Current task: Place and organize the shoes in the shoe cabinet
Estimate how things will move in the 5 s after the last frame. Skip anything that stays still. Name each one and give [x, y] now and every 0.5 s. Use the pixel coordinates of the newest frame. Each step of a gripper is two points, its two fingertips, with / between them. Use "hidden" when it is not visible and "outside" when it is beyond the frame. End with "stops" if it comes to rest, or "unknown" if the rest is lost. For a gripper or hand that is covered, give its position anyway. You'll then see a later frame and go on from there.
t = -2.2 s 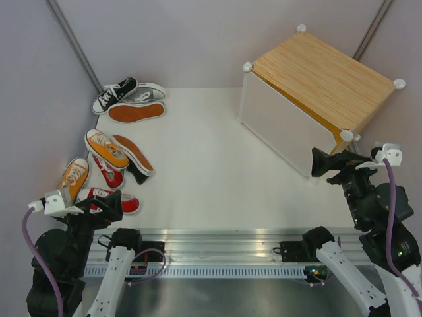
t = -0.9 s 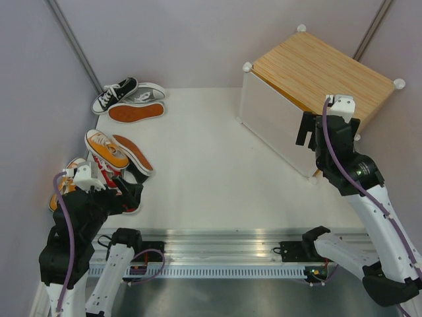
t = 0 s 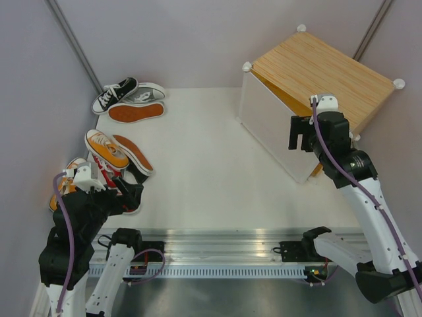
white translucent cabinet door: [278, 127] [263, 131] [248, 134] [221, 131] [199, 116] [192, 102] [192, 98] [192, 98] [192, 101] stops
robot's left gripper: [118, 189]/[141, 184] [120, 185]/[143, 180] [121, 184]/[144, 180] [121, 185]/[144, 180] [122, 186]/[144, 181] [130, 177]/[151, 171] [149, 149]/[168, 141] [131, 152]/[149, 140] [117, 156]/[133, 143] [124, 160]/[141, 147] [124, 171]/[143, 158]
robot's right gripper: [292, 135]/[318, 133] [265, 144]/[285, 138] [242, 140]/[259, 135] [199, 134]/[216, 129] [177, 96]/[195, 92] [206, 105]/[226, 97] [244, 142]/[265, 134] [246, 153]/[267, 145] [240, 154]/[260, 145] [199, 125]/[218, 117] [176, 101]/[195, 97]

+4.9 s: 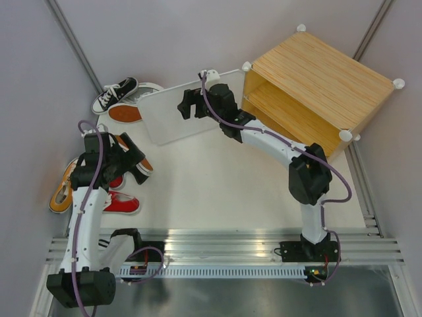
white translucent cabinet door: [193, 106] [194, 90] [194, 89] [194, 90] [193, 92] [192, 93] [192, 94] [192, 95] [192, 97] [191, 98] [191, 100]
orange sneaker: [107, 149] [107, 149] [107, 149] [107, 149] [107, 149] [107, 149] [107, 148] [108, 147] [126, 141] [186, 158] [236, 172]
robot's left gripper: [124, 168]/[143, 155] [123, 175]/[143, 162] [124, 175]/[143, 162] [120, 175]/[140, 162] [98, 167]/[118, 153] [102, 164]/[118, 151] [105, 165]/[116, 155] [108, 161]/[108, 161] [119, 149]/[119, 149] [169, 181]/[169, 181] [230, 174]/[230, 174]
robot's right gripper: [179, 106]/[198, 101] [190, 85]/[208, 86] [192, 88]/[211, 88] [199, 107]/[217, 104] [227, 135]/[246, 128] [241, 154]/[260, 147] [245, 156]/[265, 150] [246, 157]/[266, 152] [245, 155]/[266, 150] [248, 149]/[269, 145] [257, 155]/[279, 154]

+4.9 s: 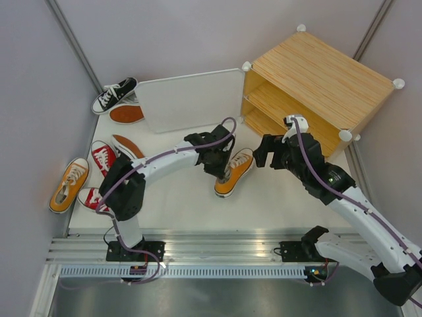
white translucent cabinet door: [191, 100] [192, 102] [192, 105] [193, 107] stops
orange sneaker: [234, 172] [244, 172] [247, 173] [248, 173] [248, 173] [249, 173] [247, 168] [241, 153] [245, 121] [253, 104] [258, 97]
robot's left gripper: [221, 177]/[221, 177] [230, 169]/[241, 176] [204, 139]/[223, 144] [170, 145]/[191, 144] [158, 145]/[179, 142] [155, 148]/[176, 144] [154, 148]/[176, 145] [156, 148]/[178, 145] [157, 147]/[178, 144] [159, 149]/[180, 144] [160, 150]/[181, 146]
robot's right gripper: [254, 152]/[276, 151] [257, 171]/[278, 168] [245, 183]/[262, 176] [223, 186]/[235, 177] [222, 193]/[231, 185] [224, 198]/[232, 190] [229, 196]/[233, 192] [226, 183]/[226, 183] [224, 146]/[224, 146] [232, 127]/[232, 127] [238, 118]/[238, 118]

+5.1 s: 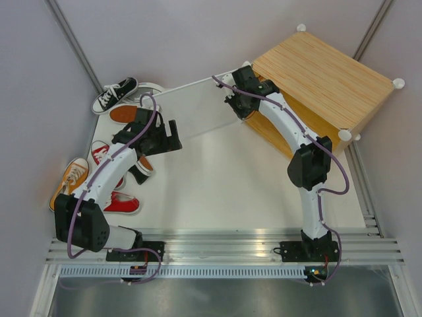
orange sneaker: [259, 95] [260, 94] [262, 93] [264, 93] [267, 93] [269, 94] [270, 94] [269, 94] [269, 92] [272, 86] [272, 85]
robot's right gripper: [240, 115]/[240, 115] [242, 113]/[242, 113] [243, 105]/[247, 102] [246, 104]/[256, 96] [244, 105]/[255, 100] [245, 100]/[260, 101] [243, 101]/[256, 104] [247, 98]/[257, 102] [252, 98]/[252, 98] [260, 89]/[260, 89] [258, 90]/[258, 90]

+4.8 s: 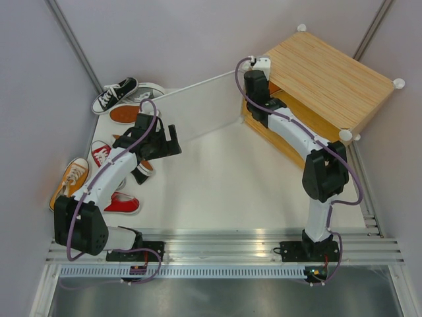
robot's left gripper: [159, 155]/[180, 150] [159, 155]/[180, 150] [158, 155]/[179, 150] [158, 156]/[179, 151] [158, 156]/[179, 151] [158, 156]/[179, 152] [158, 156]/[179, 152] [158, 156]/[179, 151] [158, 156]/[179, 152] [156, 156]/[177, 150] [149, 138]/[170, 130]
robot's right gripper: [258, 89]/[258, 89] [259, 91]/[259, 91] [259, 90]/[259, 90] [258, 88]/[260, 88] [255, 91]/[266, 93] [259, 97]/[261, 97] [257, 92]/[257, 92] [253, 94]/[262, 95] [245, 105]/[262, 104] [251, 116]/[269, 112] [245, 134]/[261, 128]

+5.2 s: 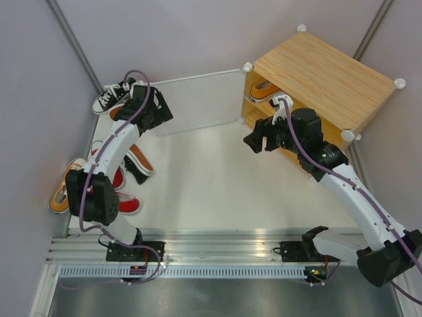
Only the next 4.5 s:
orange sneaker: [69, 185] [69, 185] [69, 185] [69, 185] [69, 185] [69, 185] [69, 185] [75, 179] [82, 172] [99, 164]
robot's left gripper: [148, 126]/[168, 116] [146, 117]/[164, 107] [110, 146]/[127, 130] [77, 174]/[91, 154] [63, 174]/[82, 160] [63, 176]/[83, 167] [64, 183]/[84, 174] [73, 181]/[73, 181] [79, 165]/[79, 165] [94, 157]/[94, 157]
robot's right gripper: [245, 139]/[260, 132] [246, 141]/[260, 133] [226, 138]/[239, 132] [206, 134]/[219, 129] [209, 155]/[221, 151] [209, 157]/[220, 153] [208, 158]/[219, 154] [207, 157]/[218, 153] [207, 157]/[218, 153] [202, 141]/[213, 137]

